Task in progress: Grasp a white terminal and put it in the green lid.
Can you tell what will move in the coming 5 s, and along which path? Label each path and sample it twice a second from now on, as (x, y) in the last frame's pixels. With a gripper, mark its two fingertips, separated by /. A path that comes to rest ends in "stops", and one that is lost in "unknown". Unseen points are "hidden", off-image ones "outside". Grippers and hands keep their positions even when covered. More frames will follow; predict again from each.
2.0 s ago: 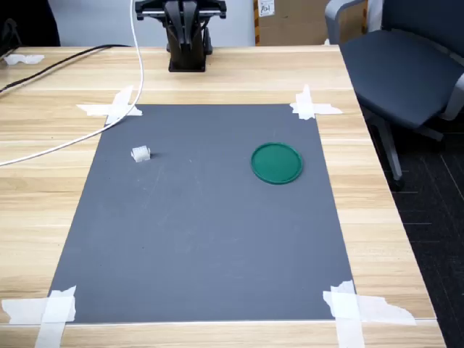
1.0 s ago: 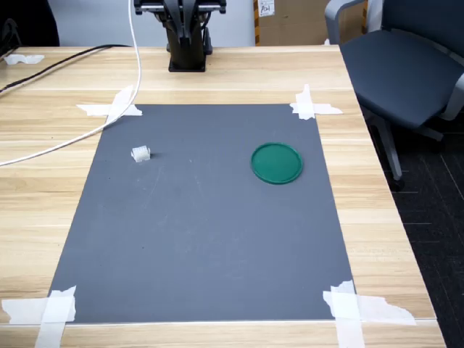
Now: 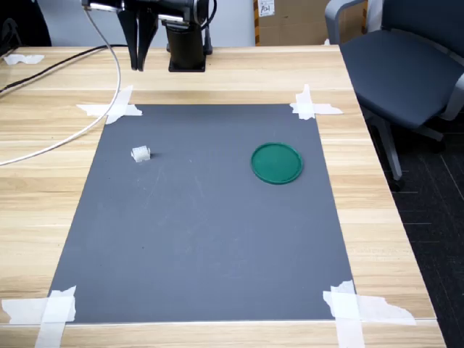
gripper: (141, 73)/(141, 73) (143, 66)/(143, 66) (142, 88)/(140, 89) (140, 103)/(119, 127) (141, 109)/(118, 137) (146, 122)/(117, 147) (152, 128)/(120, 152) (146, 131)/(120, 159) (135, 132)/(126, 163) (145, 140)/(141, 170) (139, 140)/(137, 170)

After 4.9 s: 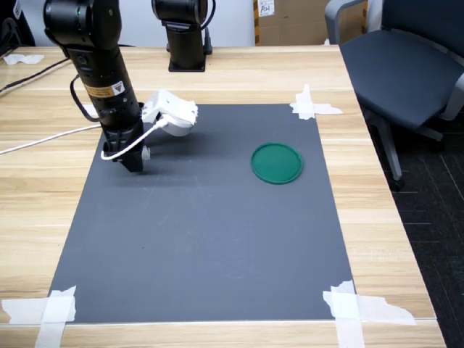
white terminal block: (141, 154) (141, 154) (141, 154) (151, 133) (161, 112) (208, 65) (251, 75) (276, 95) (277, 118) (275, 145) (260, 145)
gripper: (139, 141)/(137, 171) (141, 142)/(140, 168) (142, 145)/(140, 167) (151, 148)/(150, 153) (164, 115)/(159, 118) (209, 72)/(204, 75) (251, 78)/(247, 82) (280, 98)/(276, 102) (276, 116)/(274, 121) (277, 126)/(274, 134) (283, 121)/(277, 143)

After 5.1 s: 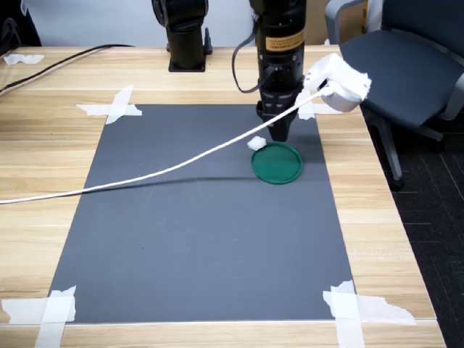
white terminal block: (257, 144) (257, 144) (257, 144) (257, 144) (257, 144) (257, 144) (257, 144) (257, 143) (258, 141) (265, 125) (273, 132)
gripper: (284, 119)/(278, 140) (277, 88)/(269, 107) (256, 80)/(243, 94) (260, 81)/(243, 93) (258, 107)/(243, 120) (263, 120)/(247, 134) (265, 128)/(250, 143) (263, 130)/(248, 146) (259, 134)/(250, 143) (262, 125)/(252, 134) (276, 121)/(267, 131)

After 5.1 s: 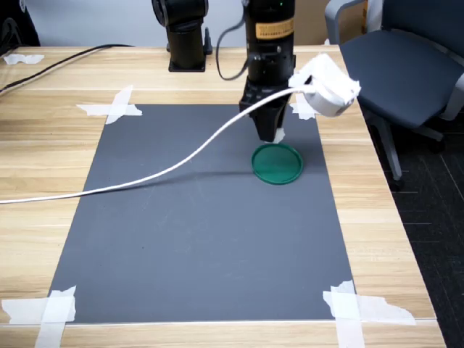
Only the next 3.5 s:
white terminal block: (274, 135) (276, 147) (277, 153) (278, 158) (278, 162) stops
gripper: (274, 127)/(266, 137) (275, 139)/(270, 151) (278, 139)/(274, 151) (280, 136)/(274, 156) (298, 133)/(289, 151) (296, 30)/(296, 30) outside (149, 29)/(149, 29)

